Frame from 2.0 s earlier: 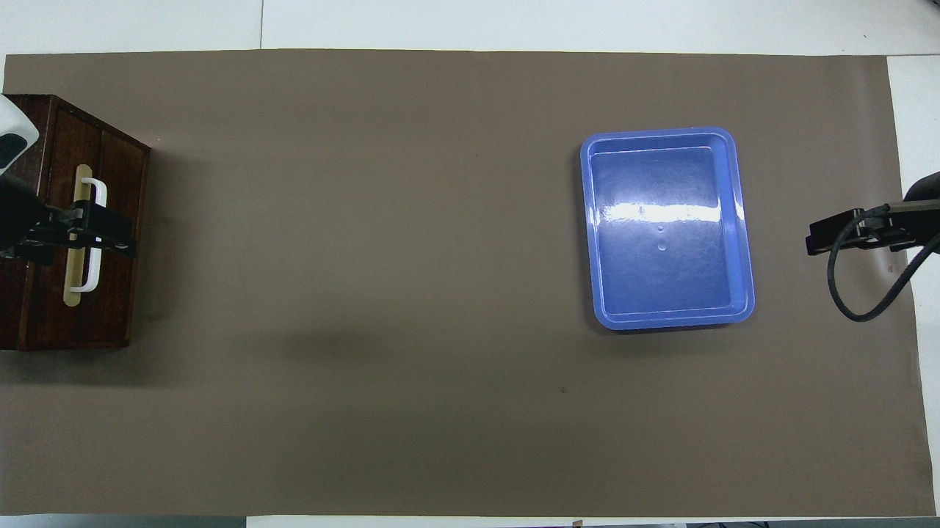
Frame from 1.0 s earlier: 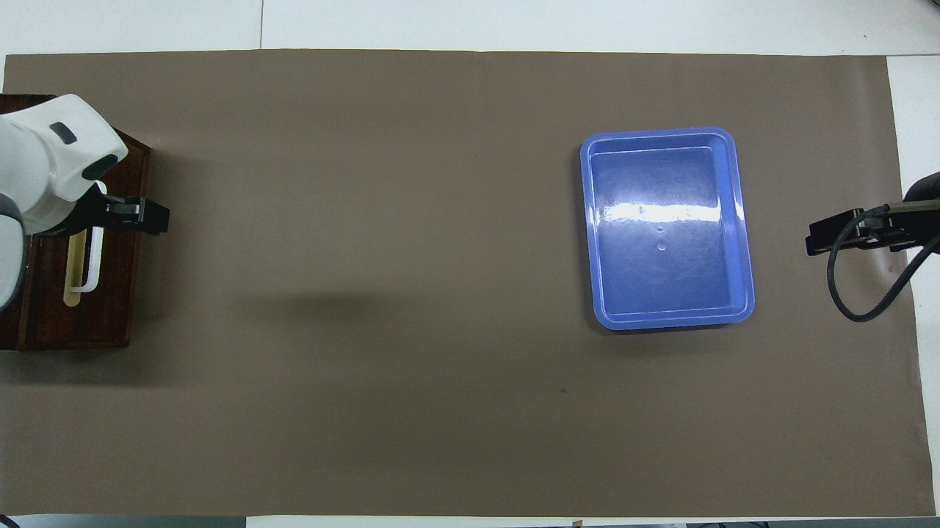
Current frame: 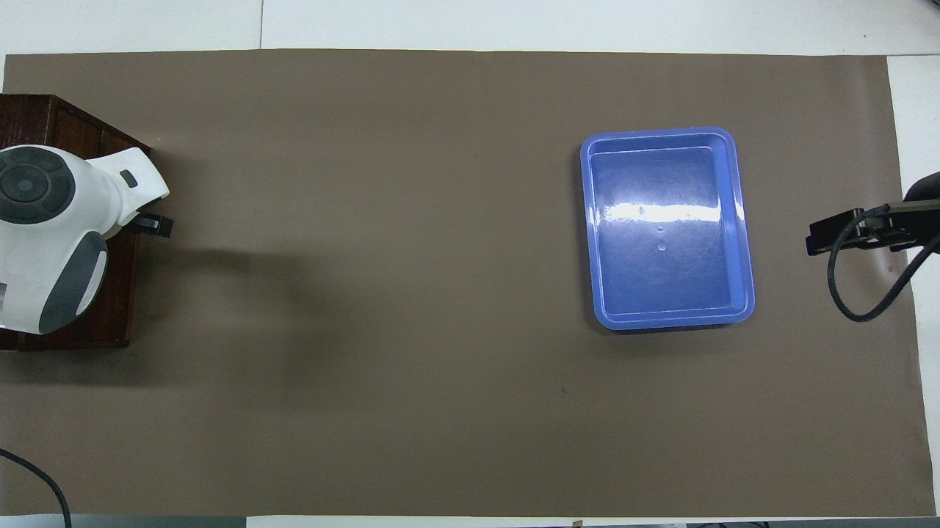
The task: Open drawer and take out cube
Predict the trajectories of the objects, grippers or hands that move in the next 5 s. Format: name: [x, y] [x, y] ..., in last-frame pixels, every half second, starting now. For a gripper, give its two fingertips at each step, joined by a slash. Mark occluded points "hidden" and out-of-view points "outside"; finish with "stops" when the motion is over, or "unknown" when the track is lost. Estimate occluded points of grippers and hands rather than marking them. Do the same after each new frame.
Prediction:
wooden drawer with white handle: [15, 229] [63, 230] [99, 231] [112, 232] stops
yellow cube: hidden hidden hidden hidden [116, 245] [116, 245] [116, 245] [116, 245] [115, 244] [154, 223] [248, 224]
robot's left gripper: [150, 222]/[83, 208] [179, 223]/[115, 211] [265, 231]/[206, 219] [257, 220]/[193, 211] [178, 190]/[102, 205] [77, 182]/[35, 239] [82, 212]/[69, 273] [94, 210]/[92, 270] [99, 223]/[98, 258] [75, 195]/[73, 235] [243, 199]/[248, 238]
robot's right gripper: [891, 241]/[814, 245] [891, 241]/[814, 245] [892, 241]/[814, 245] [894, 241]/[816, 244] [892, 242]/[814, 244] [892, 243]/[813, 242] [878, 248]/[800, 243] [848, 265]/[775, 241] [750, 278]/[700, 227] [633, 274]/[605, 214] [573, 291]/[551, 229]

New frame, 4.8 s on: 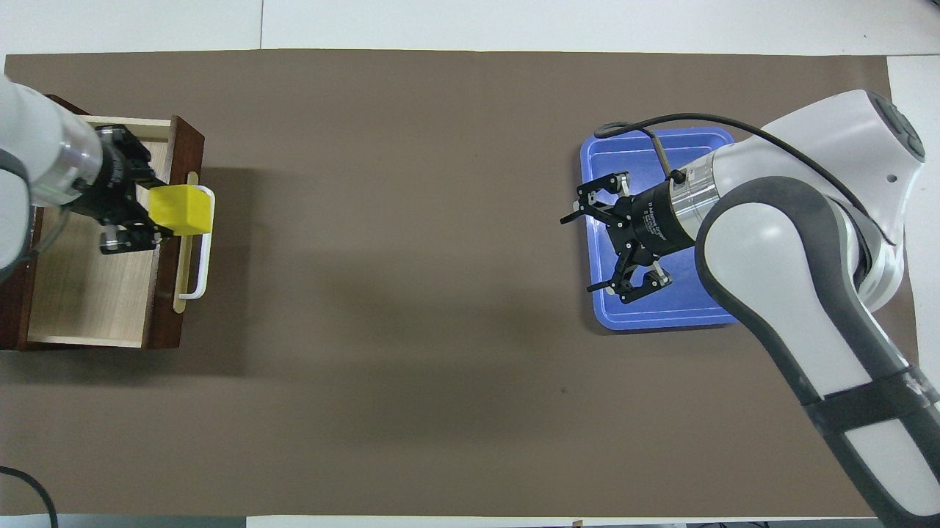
yellow cube: [181, 210] [354, 247] [395, 259] stops
robot's left gripper: [164, 190]/[166, 230] [339, 228]/[345, 265] [375, 244]/[382, 279] [378, 245]/[385, 281] [379, 245]/[385, 281] [376, 245]/[382, 280] [377, 242]/[384, 277] [376, 242]/[383, 277] [376, 243]/[383, 278] [377, 243]/[383, 278] [354, 221]/[364, 282]
robot's right gripper: [589, 284]/[564, 223] [552, 294]/[532, 232] [511, 289]/[498, 228] [455, 290]/[442, 230] [432, 269]/[429, 209] [420, 279]/[416, 218] [407, 294]/[401, 234] [408, 291]/[403, 232] [404, 280]/[401, 244] stops

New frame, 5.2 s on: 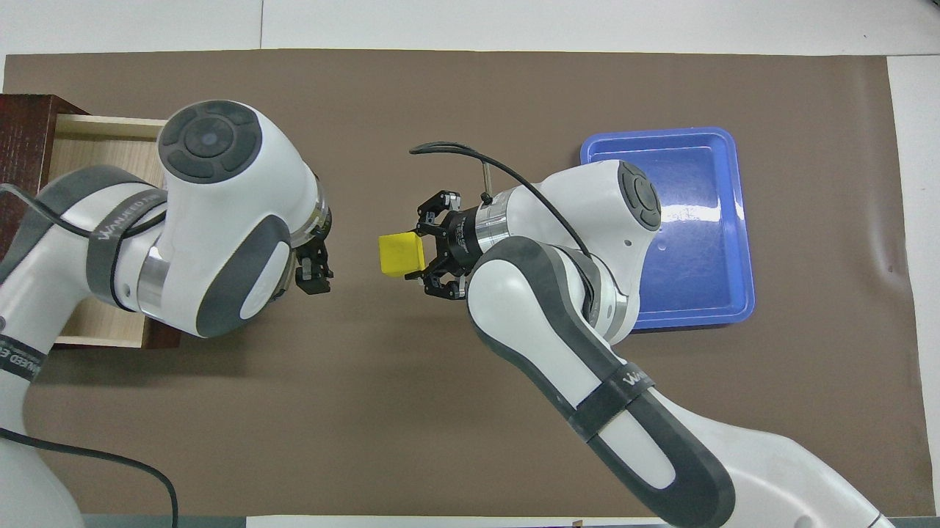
wooden drawer with white handle: [112, 232] [111, 232] [88, 230] [33, 229] [15, 229] stops
yellow cube: [401, 254] [521, 185] [615, 201] [646, 219] [644, 217] [624, 216] [617, 216] stops
robot's left gripper: [318, 211]/[326, 271] [219, 202]/[215, 260] [164, 194]/[155, 252] [84, 197]/[73, 255] [91, 194]/[76, 253] [124, 197]/[77, 254] [125, 246]/[47, 268] [151, 245]/[75, 258] [131, 237]/[54, 247] stops
robot's right gripper: [410, 273]/[407, 237] [525, 206]/[525, 171] [615, 222]/[612, 191] [650, 236]/[646, 207] [646, 228]/[643, 199] [617, 233]/[614, 204] [627, 239]/[621, 191] [642, 213]/[632, 161] [697, 213]/[670, 159] [793, 226]/[732, 195] [891, 247]/[810, 245]

